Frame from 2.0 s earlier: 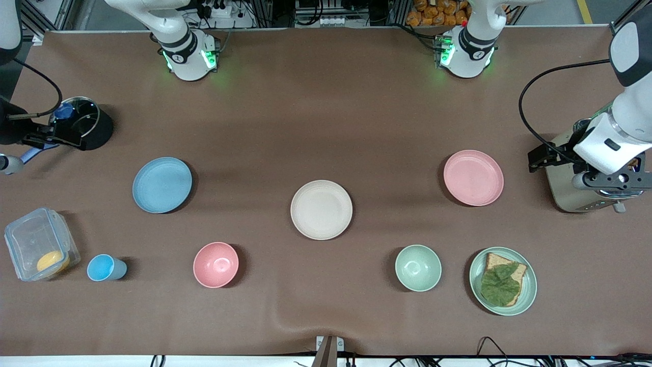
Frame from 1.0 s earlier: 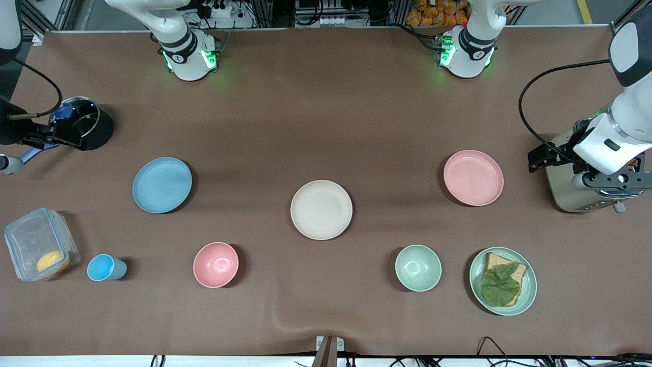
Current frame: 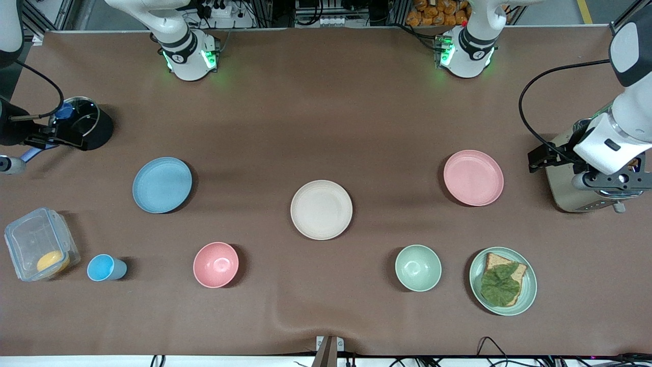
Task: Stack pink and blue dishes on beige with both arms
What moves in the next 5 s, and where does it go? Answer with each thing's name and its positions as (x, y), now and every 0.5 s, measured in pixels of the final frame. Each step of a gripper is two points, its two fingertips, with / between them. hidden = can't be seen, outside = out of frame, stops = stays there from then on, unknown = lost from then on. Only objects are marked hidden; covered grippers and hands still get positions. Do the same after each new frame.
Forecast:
pink plate: (474, 177) (474, 177) (474, 177) (474, 177) (474, 177) (474, 177) (474, 177) (473, 178) (472, 180) (453, 184) (405, 192)
robot's left gripper: (532, 170)/(572, 170) (531, 170)/(572, 170) (531, 170)/(571, 170) (529, 169)/(569, 170) (525, 174)/(564, 175) (503, 172)/(534, 171) (498, 179)/(524, 178) (493, 180)/(509, 180) (494, 179)/(496, 179) (487, 180)/(488, 180) (433, 184)/(434, 184)
robot's right gripper: (47, 146)/(85, 147) (47, 146)/(85, 147) (47, 146)/(85, 147) (45, 149)/(82, 149) (53, 167)/(84, 166) (92, 184)/(118, 182) (119, 188)/(140, 184) (131, 187)/(145, 185) (142, 186)/(143, 185) (139, 186)/(140, 185) (136, 186)/(137, 186)

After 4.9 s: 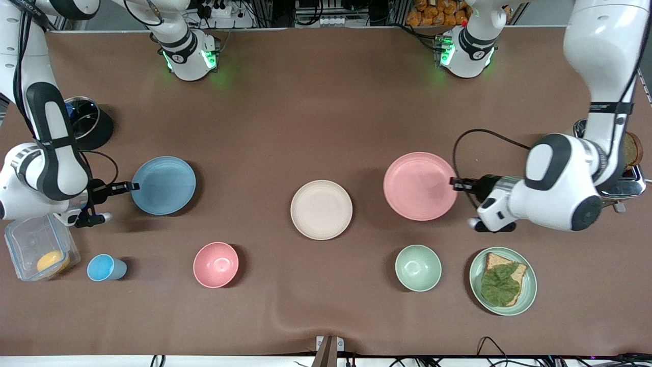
pink plate: (421, 186) (352, 214) (335, 212) (324, 210) (322, 209) (322, 209) hidden hidden hidden hidden hidden
blue plate: (164, 186) (161, 186) (173, 189) (203, 191) (258, 197) (294, 203) (304, 205) (314, 208) (321, 209) stops
robot's left gripper: (449, 181)/(451, 181) (379, 205)/(380, 205) (354, 205)/(356, 205) (347, 202)/(354, 202) (375, 208)/(402, 212) (438, 218)/(472, 222) (511, 225)/(548, 226) (534, 207)/(575, 207) (532, 177)/(571, 176) (534, 160)/(574, 162) (542, 161)/(583, 165)
robot's right gripper: (137, 186)/(138, 186) (134, 187)/(135, 187) (135, 188)/(136, 188) (176, 193)/(177, 193) (223, 191)/(224, 191) (276, 200)/(277, 200) (293, 205)/(294, 205) (281, 211)/(296, 212) (224, 215)/(247, 215) (146, 220)/(171, 217) (90, 198)/(122, 194)

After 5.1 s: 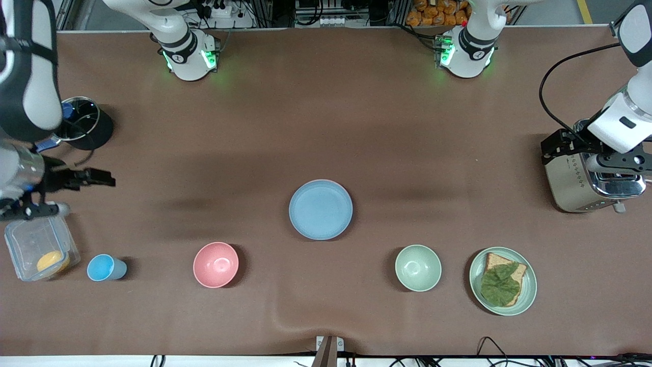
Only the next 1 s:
robot's left gripper: (544, 162)/(586, 165) (541, 156)/(583, 160) (534, 149)/(575, 151)
robot's right gripper: (80, 186)/(113, 182) (65, 151)/(103, 148) (46, 146)/(86, 145)

